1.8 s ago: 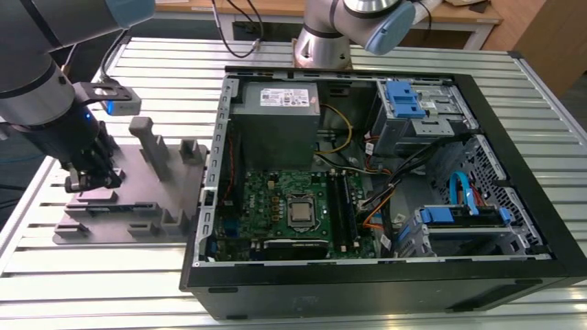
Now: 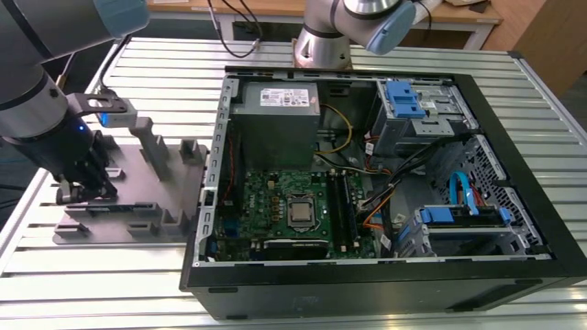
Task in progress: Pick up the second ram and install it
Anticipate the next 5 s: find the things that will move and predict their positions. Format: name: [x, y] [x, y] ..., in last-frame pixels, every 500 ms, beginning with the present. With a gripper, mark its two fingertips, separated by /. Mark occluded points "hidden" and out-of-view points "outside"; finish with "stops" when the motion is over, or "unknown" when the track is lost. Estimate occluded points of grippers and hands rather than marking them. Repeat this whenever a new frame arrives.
gripper: [110, 196]/[110, 196] [109, 201]/[109, 201] [109, 203]/[109, 203] [109, 204]/[109, 204] [105, 204]/[105, 204] [104, 207]/[104, 207] [105, 207]/[105, 207] [105, 207]/[105, 207] [106, 204]/[104, 210] [108, 203]/[104, 213] [110, 205]/[106, 215]

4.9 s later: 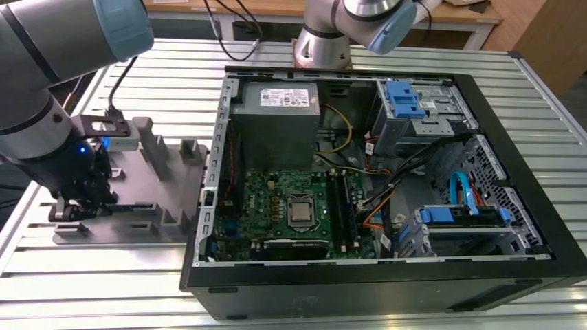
RAM stick: [111, 208] [111, 208] [111, 208] [111, 209] [110, 208] [109, 207] [109, 207] [107, 205] [106, 203] [104, 201] [103, 199]
gripper: [110, 205]/[106, 215] [110, 205]/[107, 215] [109, 210]/[108, 210] [109, 210]/[108, 210] [109, 210]/[108, 210] [109, 209]/[108, 210] [107, 207]/[107, 208] [104, 205]/[104, 205] [102, 203]/[102, 203] [101, 201]/[101, 201] [99, 199]/[99, 199]

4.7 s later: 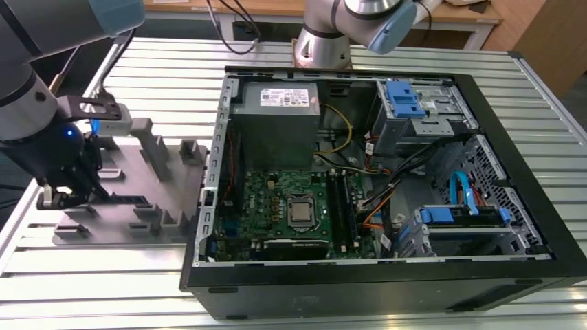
RAM stick: [104, 200] [102, 198] [100, 196] [98, 194] [97, 192] [95, 189] [93, 187] [91, 184] [89, 182] [87, 179] [84, 176]
gripper: [100, 200]/[100, 200] [98, 198]/[98, 198] [97, 196]/[96, 196] [95, 194]/[95, 194] [93, 192]/[93, 192] [91, 189]/[91, 190] [89, 187]/[88, 187] [86, 184]/[86, 184] [84, 181]/[84, 182] [82, 179]/[81, 179] [79, 176]/[79, 176]

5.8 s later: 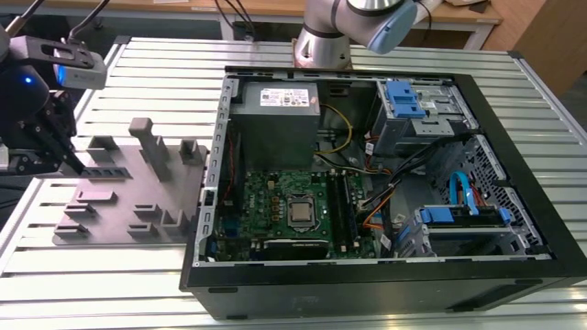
RAM stick: [81, 172] [78, 169] [76, 166] [73, 163] [70, 160] [67, 157] [64, 153] [60, 149] [56, 144] [51, 139] [45, 134]
gripper: [76, 172]/[76, 173] [73, 169]/[73, 169] [70, 165]/[70, 166] [67, 162]/[67, 163] [65, 160]/[65, 160] [62, 157]/[62, 157] [59, 153]/[59, 153] [55, 149]/[55, 149] [51, 143]/[50, 144] [46, 138]/[45, 138] [40, 131]/[40, 131]

